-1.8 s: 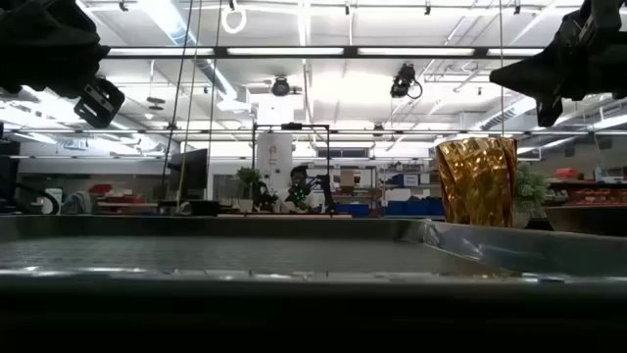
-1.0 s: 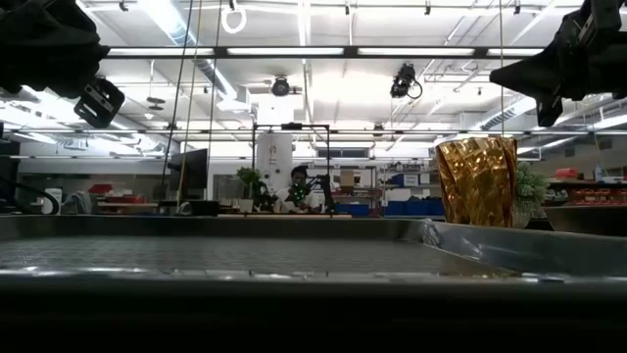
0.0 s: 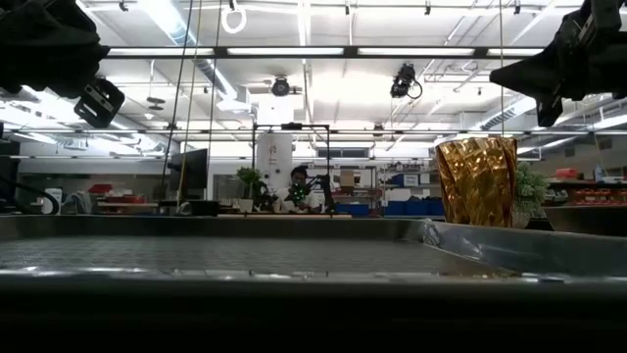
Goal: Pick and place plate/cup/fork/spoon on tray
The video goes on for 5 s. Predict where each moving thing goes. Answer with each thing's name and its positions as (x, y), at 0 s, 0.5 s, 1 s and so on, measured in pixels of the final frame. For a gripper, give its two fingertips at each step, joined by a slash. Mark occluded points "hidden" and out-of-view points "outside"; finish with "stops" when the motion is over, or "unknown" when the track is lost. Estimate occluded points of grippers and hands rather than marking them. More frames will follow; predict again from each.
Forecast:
amber textured cup: (477, 190) (477, 190) (477, 190) (477, 190) (477, 190) (477, 190) (477, 190) (477, 190) (477, 190) (477, 190) (455, 164)
left gripper: (110, 49)/(100, 38) (110, 48)/(100, 37) (120, 42)/(111, 31) (156, 45)/(151, 37) (219, 65)/(218, 60) (316, 70)/(316, 65) (404, 88)/(406, 82) (431, 116)/(436, 109) (441, 128)/(448, 120) (452, 140)/(461, 132) (435, 116)/(448, 105)

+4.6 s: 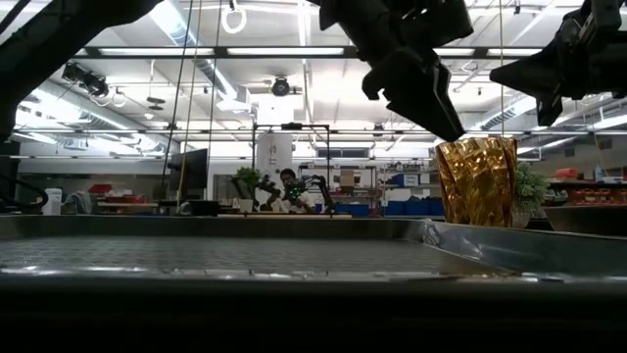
amber textured cup: (477, 190) (449, 158) (422, 125) (397, 108) (382, 151) (372, 178) (371, 180) (376, 180) (381, 180) stops
left gripper: (454, 142)/(463, 134) (430, 109)/(444, 98) (407, 76)/(425, 62) (385, 59)/(405, 43) (373, 106)/(385, 94) (371, 133)/(378, 126) (391, 122)/(397, 116) (417, 98)/(423, 92) (443, 74)/(449, 67) (499, 96)/(510, 87) (600, 186)/(623, 173)

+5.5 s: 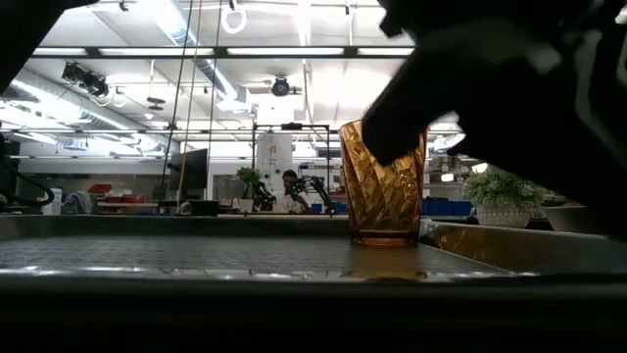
dark round plate: (609, 224) (609, 224) (580, 223) (577, 93) (450, 48) (291, 31) (213, 84) (181, 116) (205, 180) (211, 223) (211, 223)
left gripper: (617, 245)/(625, 226) (616, 261)/(625, 246) (615, 251)/(625, 242) outside outside outside outside outside (129, 51)/(144, 42) (214, 138)/(234, 134) (342, 197)/(365, 192)

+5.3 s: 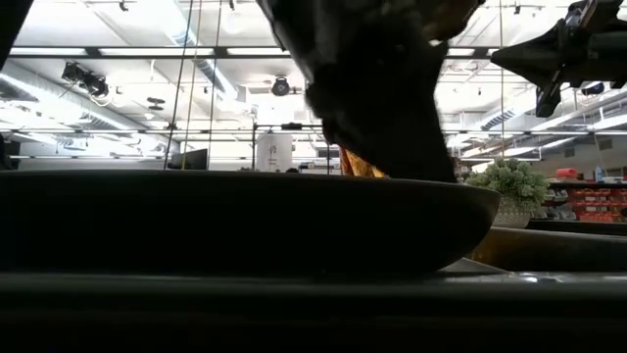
left gripper: (436, 211)/(458, 204) (475, 206)/(493, 200) (470, 87)/(484, 77) (400, 93)/(410, 87) (331, 152)/(337, 150) (309, 198)/(317, 195) (303, 222)/(319, 218) (303, 230)/(321, 226) (304, 230)/(319, 227) (308, 201)/(318, 199) (316, 152)/(322, 149)

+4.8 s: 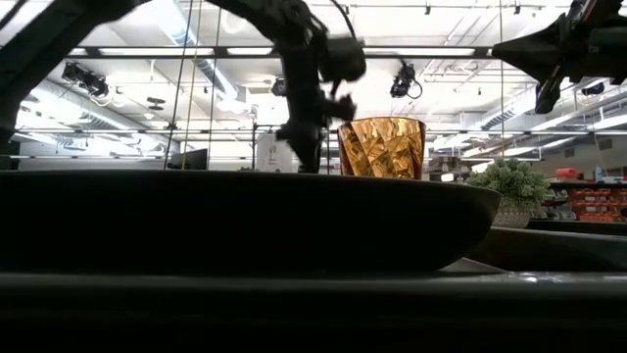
left gripper: (311, 180)/(317, 178) (323, 109)/(328, 105) (293, 110)/(298, 106) (274, 121)/(278, 117) (245, 138)/(248, 134) (222, 147)/(226, 142) (218, 147)/(222, 142) stops
right gripper: (492, 47)/(492, 52) (494, 37)/(494, 42) (468, 77)/(469, 82) (430, 122)/(431, 127) (378, 146)/(380, 150) (354, 184)/(359, 187) (353, 203)/(361, 207) (357, 213)/(367, 217) (359, 220)/(370, 224) (364, 222)/(371, 225) (361, 216)/(366, 218)

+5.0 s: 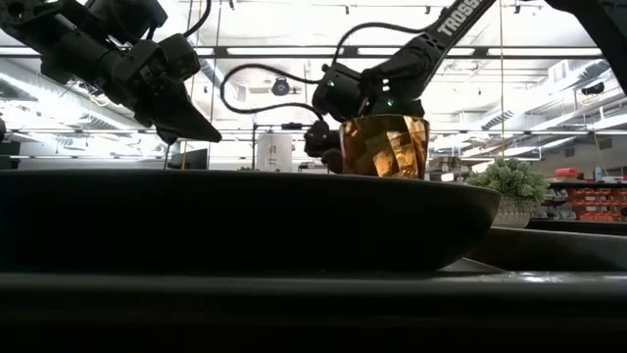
metal fork: hidden hidden hidden hidden hidden hidden hidden (186, 160) (98, 155) (39, 169) hidden
left gripper: (218, 142)/(221, 137) (224, 157)/(229, 153) (241, 173)/(247, 169) (252, 198)/(260, 193) (251, 222)/(264, 217) (248, 227)/(259, 224) (239, 212)/(245, 210) (201, 163)/(207, 161) (112, 153)/(119, 152) (5, 186)/(15, 182) (25, 208)/(37, 204)
right gripper: (361, 216)/(366, 218) (355, 185)/(360, 188) (360, 149)/(365, 152) (381, 120)/(384, 125) (394, 113)/(397, 118) (394, 112)/(397, 117) (395, 110)/(398, 115) (398, 111)/(401, 116) (394, 103)/(398, 109) (385, 87)/(389, 94) (384, 82)/(390, 92)

